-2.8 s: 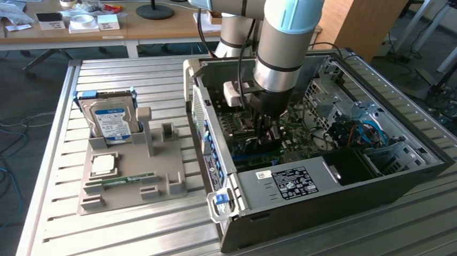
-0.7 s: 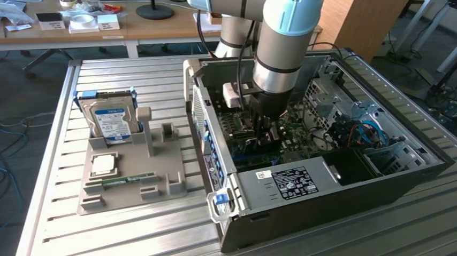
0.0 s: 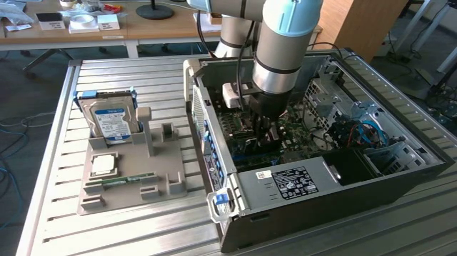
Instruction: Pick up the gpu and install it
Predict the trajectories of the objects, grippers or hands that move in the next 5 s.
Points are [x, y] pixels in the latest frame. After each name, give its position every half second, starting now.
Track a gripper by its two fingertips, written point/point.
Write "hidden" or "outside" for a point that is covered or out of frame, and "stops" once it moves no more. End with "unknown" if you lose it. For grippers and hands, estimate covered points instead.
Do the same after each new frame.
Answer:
gripper: [255, 142]/[258, 148] [255, 139]/[259, 150] [256, 136]/[260, 147] [257, 130]/[262, 140] [259, 123]/[264, 134] [261, 117]/[266, 127] [262, 114]/[267, 124] [262, 114]/[267, 124] [262, 114]/[267, 124] [263, 115]/[267, 123] [264, 118]/[265, 120]

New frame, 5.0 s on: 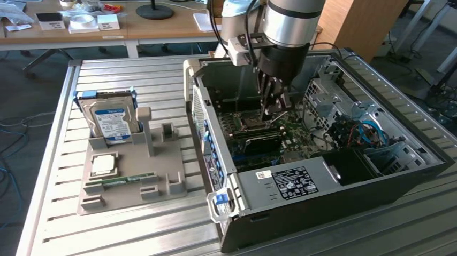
gripper: [264, 118]/[265, 120] [264, 119]/[265, 119] [264, 119]/[265, 119] [264, 119]/[264, 119] [264, 118]/[264, 119] [263, 119]/[263, 119] [262, 121]/[262, 121] [261, 124]/[261, 124] stops

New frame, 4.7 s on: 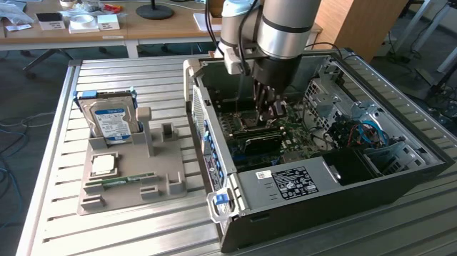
gripper: [260, 124]/[260, 124] [259, 127]/[259, 127] [258, 129]/[258, 129] [258, 130]/[258, 131] [258, 132]/[258, 132] [257, 133]/[257, 133] stops

